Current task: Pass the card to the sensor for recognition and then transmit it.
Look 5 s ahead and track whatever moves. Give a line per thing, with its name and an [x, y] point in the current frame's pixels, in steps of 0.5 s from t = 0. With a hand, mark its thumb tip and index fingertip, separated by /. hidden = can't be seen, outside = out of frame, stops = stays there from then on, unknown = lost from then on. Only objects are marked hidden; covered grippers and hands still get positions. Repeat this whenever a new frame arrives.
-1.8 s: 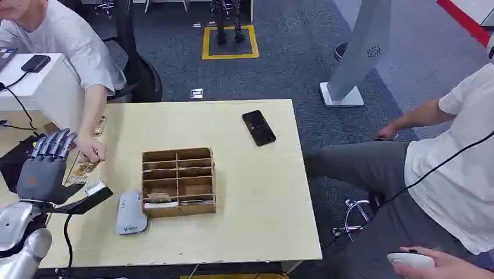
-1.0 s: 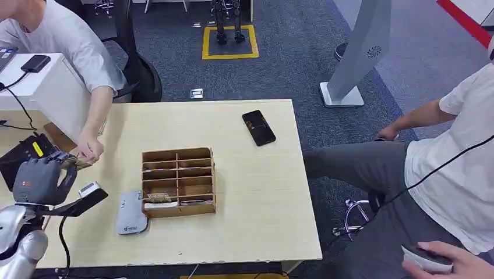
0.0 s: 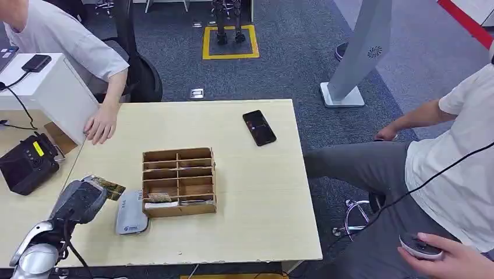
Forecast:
yellow patterned card: [107, 187] [113, 195] [119, 196] [124, 197] [127, 200] [129, 201] [115, 180] [84, 147] [58, 124] [63, 121] [68, 117]
robot hand: [102, 188]/[93, 176] [109, 196]/[101, 184] [114, 198]/[109, 185] [119, 200]/[116, 187] [123, 202]/[120, 190] [126, 203]/[123, 191] [113, 181]/[104, 174] [83, 149]/[68, 144] [58, 128]/[44, 121] [63, 125]/[53, 117] [68, 122]/[62, 112]
human hand on the left: [85, 132]/[88, 139] [78, 123]/[80, 133] [40, 89]/[36, 92] [10, 61]/[0, 58] [14, 59]/[0, 56] [15, 59]/[1, 55] [15, 59]/[1, 54] [16, 58]/[2, 53] [26, 66]/[16, 64] [50, 90]/[45, 91] [74, 113]/[74, 117]
human hand with wristwatch on the right: [418, 235]/[398, 249] [402, 229]/[384, 242] [392, 234]/[376, 248] [382, 238]/[369, 253] [377, 239]/[365, 254] [404, 236]/[379, 246] [431, 232]/[397, 239] [419, 218]/[392, 228] [387, 202]/[374, 218] [393, 209]/[380, 225] [399, 215]/[386, 233]

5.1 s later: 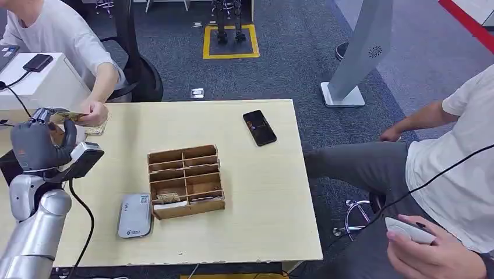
yellow patterned card: [69, 116] [101, 127] [96, 124] stops
robot hand: [69, 121]/[64, 111] [89, 135]/[41, 93] [174, 180]/[174, 132] [188, 193]/[198, 147] [178, 184]/[191, 142] [171, 188]/[186, 147] [165, 188]/[178, 147] [157, 186]/[165, 142] [160, 190]/[170, 148] [163, 190]/[173, 146] [167, 190]/[175, 145]
human hand on the left: [79, 118]/[80, 123] [109, 120]/[117, 126] [99, 116]/[104, 123] [97, 116]/[102, 122] [94, 121]/[99, 128] [88, 129]/[96, 130] [97, 134]/[106, 129] [131, 134]/[141, 141] [145, 153]/[158, 156] [146, 157]/[158, 160] [147, 160]/[158, 163]
human hand with wristwatch on the right: [400, 217]/[387, 234] [448, 153]/[428, 152] [459, 136]/[441, 134] [447, 142]/[427, 141] [423, 161]/[402, 162] [418, 169]/[395, 172] [414, 178]/[389, 181] [417, 176]/[390, 179] [426, 163]/[397, 165] [421, 164]/[392, 168] [417, 166]/[387, 170]

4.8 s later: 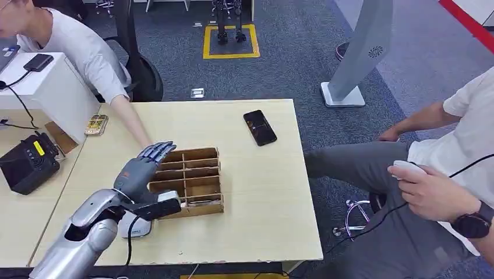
yellow patterned card: hidden hidden hidden hidden hidden [161, 175] hidden hidden [109, 19] [124, 48] hidden
robot hand: [165, 190]/[175, 146] [169, 190]/[175, 145] [169, 188]/[174, 143] [168, 183]/[171, 149] [167, 175]/[170, 162] [167, 172]/[171, 166] outside outside [114, 17]/[112, 5] [126, 45]/[125, 31] [133, 56]/[128, 32]
human hand on the left: [147, 160]/[158, 163] [147, 160]/[158, 163] [146, 160]/[157, 163] [146, 160]/[157, 163] [147, 161]/[159, 163] [145, 156]/[157, 159] [136, 140]/[149, 148] [127, 124]/[140, 136] [109, 74]/[121, 77] [130, 79]/[141, 80] [130, 92]/[138, 98]
human hand with wristwatch on the right: [418, 165]/[388, 169] [416, 169]/[386, 173] [416, 171]/[387, 176] [417, 172]/[389, 177] [424, 166]/[397, 171] [436, 149]/[410, 154] [446, 125]/[419, 134] [455, 102]/[428, 114] [390, 119]/[359, 132] [381, 126]/[348, 141] [392, 148]/[360, 163]

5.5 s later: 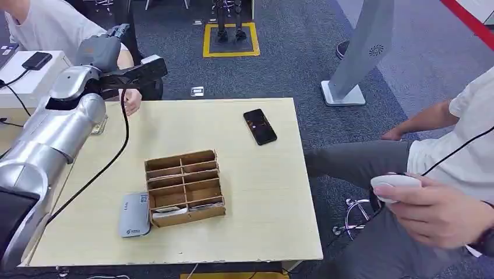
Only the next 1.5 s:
robot hand: [139, 60]/[127, 25] [92, 96]/[56, 43] outside outside
human hand on the left: [122, 105]/[127, 115] [100, 126]/[105, 130] [93, 121]/[99, 132] [94, 119]/[99, 132]

